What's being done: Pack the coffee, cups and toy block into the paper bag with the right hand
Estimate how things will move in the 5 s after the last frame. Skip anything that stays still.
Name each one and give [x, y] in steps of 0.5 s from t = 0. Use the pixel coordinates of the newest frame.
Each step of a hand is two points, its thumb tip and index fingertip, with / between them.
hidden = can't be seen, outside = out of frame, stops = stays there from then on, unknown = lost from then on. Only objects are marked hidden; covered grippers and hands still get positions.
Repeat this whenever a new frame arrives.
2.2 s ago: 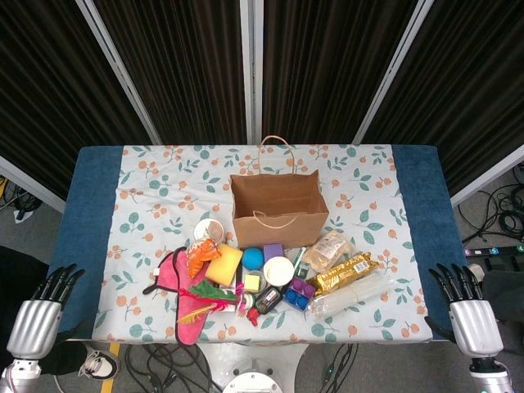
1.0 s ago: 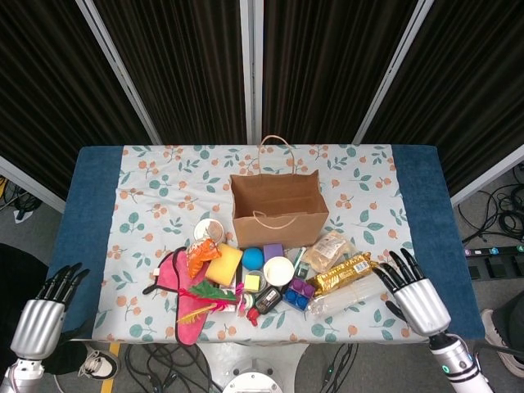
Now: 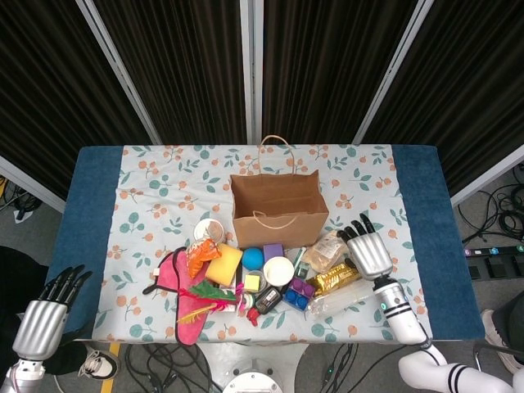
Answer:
clear bag of beige snacks: [328, 251] [327, 250] [337, 243] [355, 227] [337, 196] [295, 175] [280, 186] hidden hidden hidden hidden
brown paper bag: [278, 209] [278, 208] [277, 206] [277, 205] [277, 205] [277, 205] [279, 202] [283, 198] stops
right robot hand: [346, 260]/[337, 235] [339, 255]/[333, 239] [348, 248]/[346, 237] [369, 239]/[370, 228] [354, 212]/[355, 198] [311, 184]/[309, 170] [301, 186]/[295, 164] [319, 188]/[315, 154] [372, 237]/[367, 210] [375, 280]/[361, 251] [365, 284]/[347, 253]

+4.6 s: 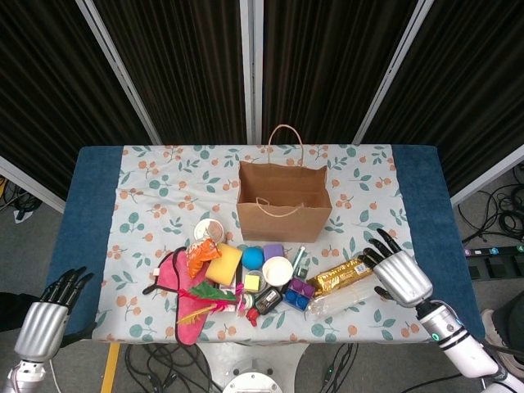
gold foil coffee packet: [343, 273] [343, 273] [343, 273] [340, 273] [342, 263] [369, 231] [390, 173] [340, 165] [315, 174] [289, 191] [274, 202]
right robot hand: [375, 287]/[359, 257] [363, 283]/[344, 252] [357, 282]/[338, 253] [352, 279]/[336, 258] [353, 270]/[341, 250] [381, 244]/[372, 219] [402, 192]/[397, 161] [337, 182]/[323, 165] [308, 187]/[292, 172] [308, 188]/[289, 160] [338, 221]/[322, 181]

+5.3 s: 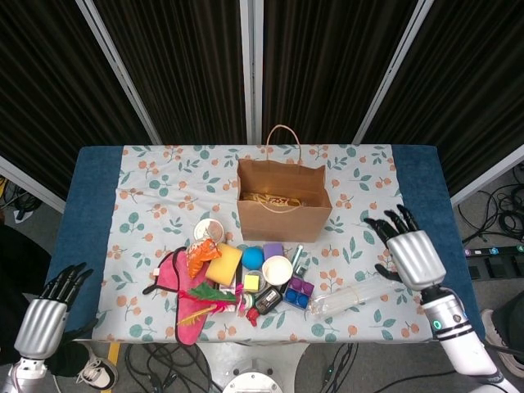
sleeve of clear plastic cups: [352, 296] [352, 296] [349, 298] [349, 298] [356, 289] [367, 244] [354, 171] [324, 159] [311, 171] [291, 186] [284, 196]
right robot hand: [376, 265]/[364, 219] [367, 325]/[343, 287] [356, 312]/[332, 278] [350, 307]/[338, 287] [360, 298]/[350, 278] [368, 258]/[357, 231] [345, 189]/[330, 157] [304, 174]/[290, 155] [299, 179]/[285, 165] [299, 176]/[283, 159] [333, 189]/[319, 164]

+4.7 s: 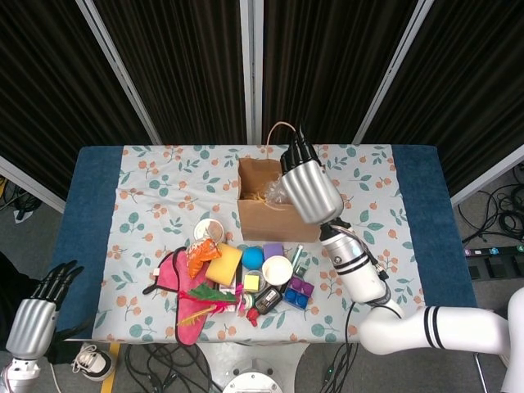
stack of white paper cups: [278, 271] [278, 271] [278, 271] [278, 271] [278, 271] [277, 271] [275, 269] [270, 270] [266, 265] [284, 223] [309, 180]
right robot hand: [300, 175]/[282, 156] [355, 197]/[344, 169] [381, 254]/[373, 224] [350, 299]/[339, 267] [307, 299]/[292, 262] [282, 290]/[268, 255] [278, 286]/[267, 255] [272, 287]/[261, 256] [270, 289]/[254, 250] [287, 252]/[276, 207] [307, 204]/[302, 161]

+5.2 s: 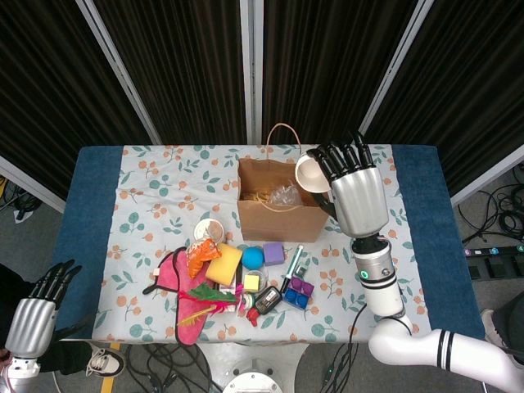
stack of white paper cups: [314, 173] [302, 179] [308, 174] [311, 172] stops
blue and purple toy block: [299, 293] [299, 293] [299, 293] [299, 293] [299, 293] [299, 293] [299, 293] [299, 293] [299, 293] [298, 289] [300, 279]
right robot hand: [312, 192]/[307, 152] [298, 197]/[295, 160] [303, 193]/[306, 146] [317, 208]/[319, 159] [348, 251]/[344, 201] [349, 288]/[348, 242] [326, 298]/[324, 253] [309, 308]/[306, 264] [297, 310]/[293, 267] [295, 304]/[291, 263] [294, 296]/[293, 258]

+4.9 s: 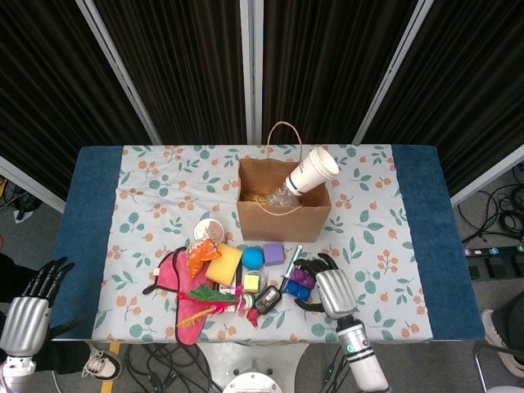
sleeve of clear plastic cups: [283, 200] [283, 200] hidden hidden [283, 200] [271, 201] stops
stack of white paper cups: [312, 171] [312, 171] [312, 171] [312, 171] [312, 171] [301, 190] stops
blue and purple toy block: [300, 283] [299, 260] [279, 213] [269, 177] [273, 165] [256, 189] stops
right robot hand: [295, 300]/[293, 263] [293, 282]/[294, 237] [274, 233]/[271, 189] [264, 196]/[260, 153] [267, 183]/[264, 138] [272, 189]/[272, 134] [337, 214]/[352, 164] [349, 284]/[351, 234] [296, 299]/[284, 252] [268, 299]/[254, 256] [254, 297]/[241, 258]

